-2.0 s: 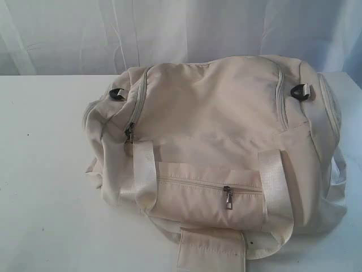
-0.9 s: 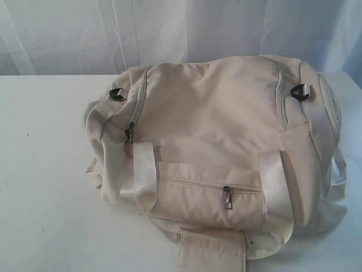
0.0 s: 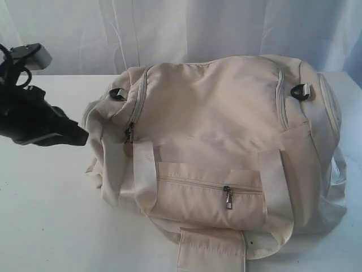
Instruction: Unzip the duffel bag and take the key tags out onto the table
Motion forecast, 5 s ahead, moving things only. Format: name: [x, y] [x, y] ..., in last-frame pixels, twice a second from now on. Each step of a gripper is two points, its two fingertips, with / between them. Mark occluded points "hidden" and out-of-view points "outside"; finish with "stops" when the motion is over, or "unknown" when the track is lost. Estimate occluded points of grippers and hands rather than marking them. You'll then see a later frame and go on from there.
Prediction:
beige duffel bag: [215, 153] [215, 153] [216, 154] [206, 159] [188, 165] [185, 166] [186, 166] [186, 166] [184, 166] stops
robot's left gripper: [85, 139]/[87, 139] [90, 156]/[116, 150] [105, 163]/[108, 162] [89, 179]/[92, 178] [54, 199]/[59, 199] [63, 197]/[67, 196] [67, 195]/[71, 195] [48, 190]/[72, 195] [9, 139]/[11, 139] [6, 133]/[8, 133] [7, 131]/[9, 132]
robot's right gripper: outside outside outside outside outside outside outside [211, 129]/[211, 129] [140, 171]/[162, 160] [90, 210]/[123, 190] [106, 202]/[107, 201]

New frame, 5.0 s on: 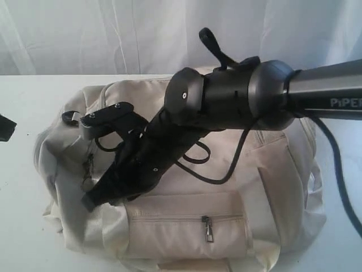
robot's left gripper: [7, 131]/[9, 132] [30, 136]/[32, 136] [62, 168]/[66, 191] [74, 146]/[81, 178] [79, 147]/[86, 179] [84, 155]/[86, 162] [86, 151]/[87, 156] [86, 149]/[87, 153] [86, 141]/[91, 158] [80, 125]/[90, 147] [104, 137]/[107, 166]
robot's right gripper: [106, 202]/[107, 201] [113, 166]/[113, 166] [115, 166]/[115, 166] [115, 166]/[115, 166] [115, 167]/[115, 166] [115, 167]/[115, 167] [115, 168]/[115, 167] [115, 168]/[115, 167] [115, 167]/[115, 167] [122, 190]/[122, 189] [120, 191]/[120, 191]

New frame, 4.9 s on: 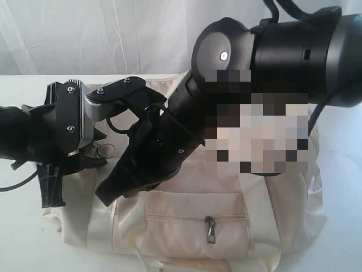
beige duffel bag: [184, 167] [184, 168] [183, 168] [182, 168] [182, 168] [182, 168] [182, 167] [178, 168] [174, 169] stops
robot's left gripper: [102, 135]/[106, 164] [106, 140]/[112, 180] [86, 100]/[106, 138] [72, 158]/[98, 178] [74, 188]/[102, 197] [97, 183]/[111, 185] [95, 169]/[96, 170] [52, 178]/[54, 179] [56, 189]/[58, 190] stops
robot's right gripper: [120, 192]/[120, 192] [120, 193]/[121, 193] [107, 206]/[134, 185] [140, 147]/[167, 128] [132, 131]/[157, 114] [132, 143]/[154, 125] [142, 144]/[164, 127] [122, 143]/[145, 128] [72, 144]/[104, 125] [64, 167]/[93, 142] [72, 162]/[87, 149]

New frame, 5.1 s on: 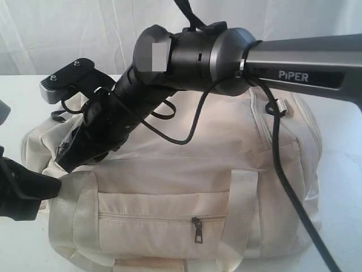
robot's left gripper: [56, 187]/[58, 188] [58, 193]/[60, 193] [59, 196]/[61, 197] [59, 196]/[61, 197] [59, 196]/[61, 197] [59, 196]/[61, 197] [60, 196]/[62, 197] [60, 196]/[62, 197] [53, 168]/[76, 175] [56, 115]/[83, 124] [85, 109]/[109, 116]
robot's right gripper: [73, 161]/[88, 148] [70, 128]/[85, 115] [69, 105]/[85, 94] [88, 86]/[104, 78] [81, 80]/[96, 73] [106, 76]/[120, 71] [115, 80]/[128, 75] [131, 90]/[143, 86] [130, 92]/[143, 88] [117, 90]/[130, 88] [124, 90]/[124, 90]

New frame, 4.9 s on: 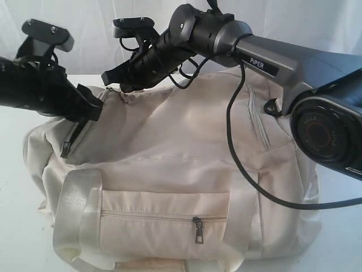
robot's left gripper: [80, 96]/[106, 104] [91, 113]/[105, 118] [95, 115]/[100, 116] [95, 115]/[100, 117] [95, 115]/[100, 117] [95, 115]/[100, 117] [95, 115]/[100, 117] [93, 106]/[98, 108] [92, 105]/[97, 106] [92, 103]/[97, 105] [90, 98]/[95, 100]
robot's right gripper: [123, 90]/[124, 90] [124, 90]/[124, 90] [129, 78]/[130, 77] [123, 92]/[133, 78] [121, 102]/[131, 88] [116, 100]/[123, 91] [124, 96]/[124, 95] [134, 90]/[134, 90] [146, 86]/[146, 86] [147, 87]/[147, 86] [151, 88]/[152, 88]

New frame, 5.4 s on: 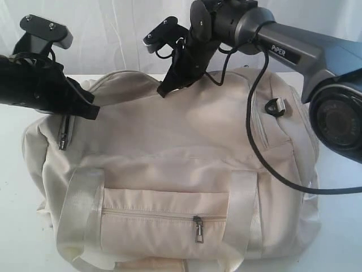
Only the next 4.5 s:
robot's right gripper: [180, 87]/[180, 86] [198, 80]/[198, 80] [239, 68]/[239, 68] [269, 61]/[269, 60] [273, 87]/[274, 87] [284, 93]/[285, 93] [286, 98]/[286, 98] [273, 105]/[274, 105] [260, 119]/[261, 119] [258, 126]/[259, 126]

